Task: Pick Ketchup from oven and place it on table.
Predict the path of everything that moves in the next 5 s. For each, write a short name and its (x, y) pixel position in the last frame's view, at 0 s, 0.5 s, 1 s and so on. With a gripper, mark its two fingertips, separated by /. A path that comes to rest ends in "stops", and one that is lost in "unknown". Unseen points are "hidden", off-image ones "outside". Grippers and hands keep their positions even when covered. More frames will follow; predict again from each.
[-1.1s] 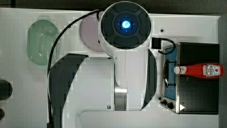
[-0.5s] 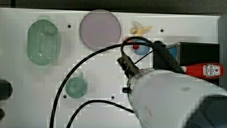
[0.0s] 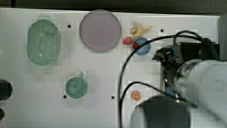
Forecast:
red ketchup bottle: (201, 70) (201, 70) (201, 70) (201, 71) (200, 73) (200, 72) (197, 70) (194, 61) hidden hidden hidden
gripper: (171, 84)/(159, 59) (199, 79)/(194, 57) (209, 85)/(207, 65) (209, 81)/(208, 62) (203, 82)/(203, 65) (205, 76)/(206, 63) (203, 79)/(202, 66) (185, 53)/(182, 37) (137, 46)/(128, 32) (121, 58)/(112, 46) (121, 71)/(113, 63)

